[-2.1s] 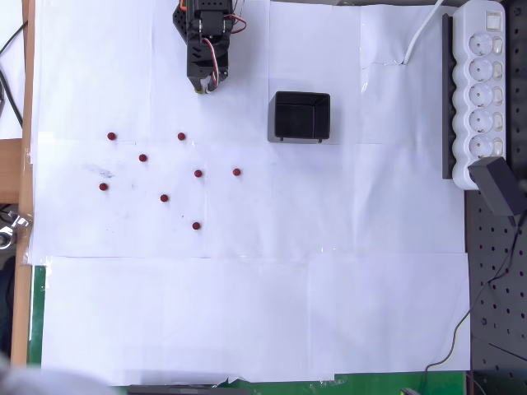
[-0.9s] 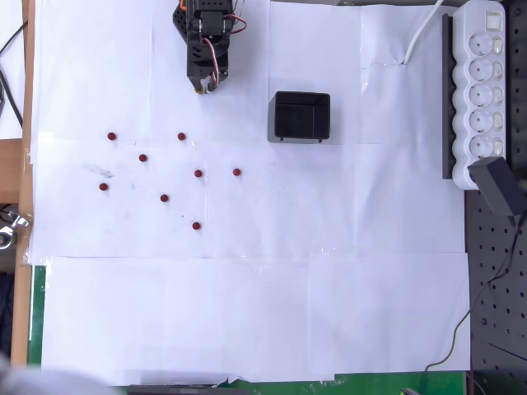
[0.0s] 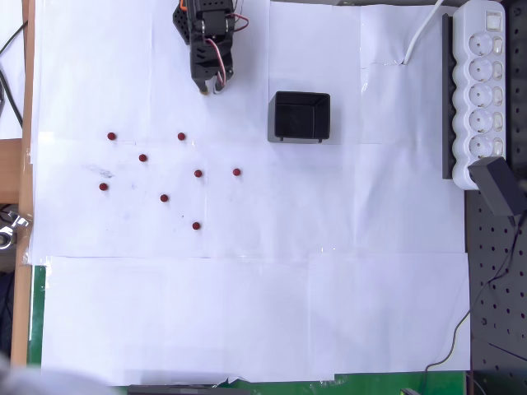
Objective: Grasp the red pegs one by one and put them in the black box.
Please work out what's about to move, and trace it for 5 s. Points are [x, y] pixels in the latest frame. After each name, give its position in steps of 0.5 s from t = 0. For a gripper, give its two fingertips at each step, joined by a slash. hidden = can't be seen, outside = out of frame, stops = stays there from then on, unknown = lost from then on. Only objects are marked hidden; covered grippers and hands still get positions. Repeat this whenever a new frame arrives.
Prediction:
red peg: [181, 137] [181, 137] [181, 137] [181, 137] [181, 137] [181, 137] [183, 137] [185, 137] [211, 134] [288, 105] hidden
black robot gripper: [204, 93]/[217, 92] [184, 109]/[200, 110] [168, 123]/[188, 127] [175, 128]/[196, 134] [171, 130]/[192, 137] [172, 133]/[190, 139] [176, 134]/[193, 141] [179, 135]/[191, 139] [205, 132]/[216, 135] [282, 105]/[294, 105] [297, 119]/[310, 117]

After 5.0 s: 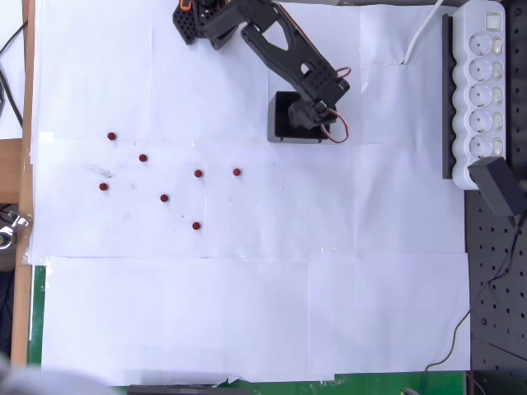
black robot gripper: [297, 119]/[310, 117] [296, 127]/[314, 123] [227, 126]/[247, 129] [158, 125]/[180, 136] [124, 119]/[144, 136] [115, 121]/[134, 139] [110, 127]/[128, 145] [110, 122]/[127, 139] [106, 127]/[122, 144] [103, 132]/[116, 144] [103, 131]/[113, 141]

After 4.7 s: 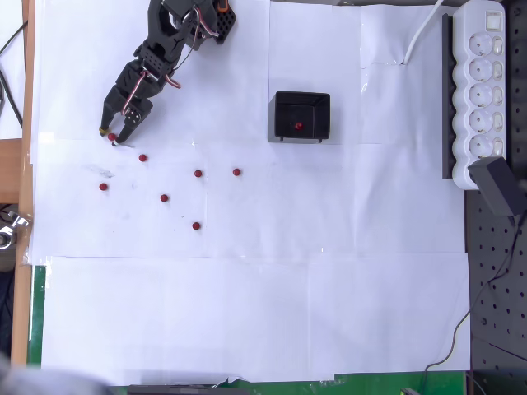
red peg: [111, 137] [109, 133] hidden hidden hidden hidden [293, 115] stops
black robot gripper: [103, 132]/[114, 144] [104, 130]/[112, 138] [178, 118]/[189, 122] [254, 116]/[265, 116] [294, 119]/[306, 117] [297, 120]/[312, 117] [247, 115]/[265, 113] [214, 120]/[233, 119] [217, 136]/[237, 134] [220, 152]/[241, 150] [224, 164]/[244, 162]

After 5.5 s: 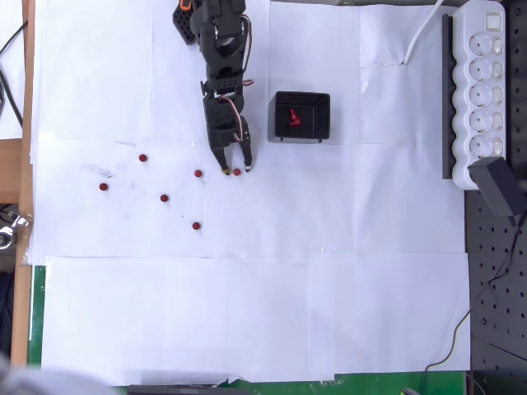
red peg: [236, 172] [236, 172] [236, 172] hidden hidden hidden hidden [285, 122] stops
black robot gripper: [227, 173]/[248, 170] [230, 173]/[249, 170] [229, 173]/[241, 171] [250, 155]/[262, 153] [270, 138]/[282, 135] [291, 120]/[302, 118] [292, 125]/[308, 121] [249, 131]/[267, 128] [197, 145]/[213, 146] [187, 154]/[206, 156] [184, 159]/[205, 160]

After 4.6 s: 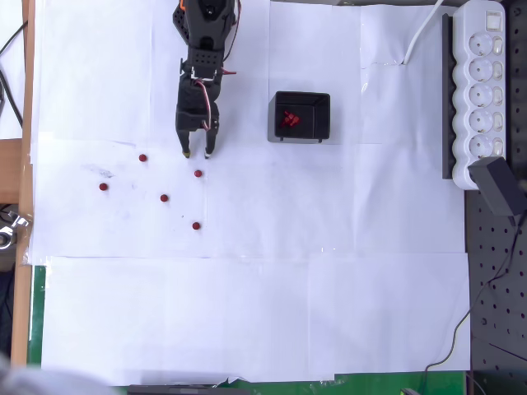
red peg: [198, 174] [198, 174] [198, 174] [200, 175] [213, 181] [226, 187] [236, 192] hidden hidden hidden [282, 117]
black robot gripper: [186, 156]/[207, 157] [186, 159]/[206, 160] [192, 160]/[211, 162] [196, 168]/[215, 169] [208, 176]/[225, 177] [221, 185]/[234, 185] [236, 185]/[248, 184] [265, 151]/[276, 149] [289, 122]/[303, 118] [281, 124]/[299, 121] [186, 140]/[206, 143]

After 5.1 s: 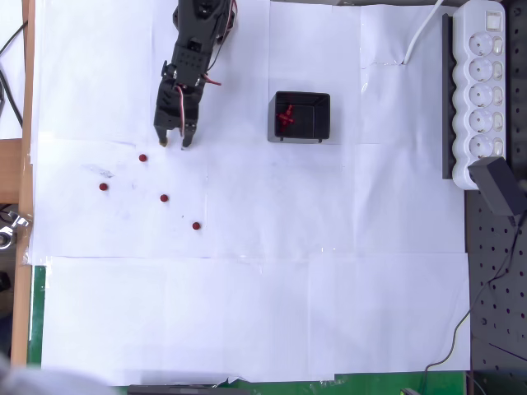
red peg: [142, 157] [142, 157] [142, 157] [142, 157] [142, 157] [142, 157] [146, 162] [192, 167] [289, 115] hidden hidden
black robot gripper: [163, 144]/[184, 148] [142, 142]/[161, 149] [141, 146]/[160, 156] [137, 147]/[156, 158] [135, 153]/[153, 164] [135, 155]/[152, 167] [140, 159]/[151, 166] [186, 164]/[198, 168] [284, 117]/[296, 115] [289, 121]/[304, 118] [290, 130]/[307, 126]

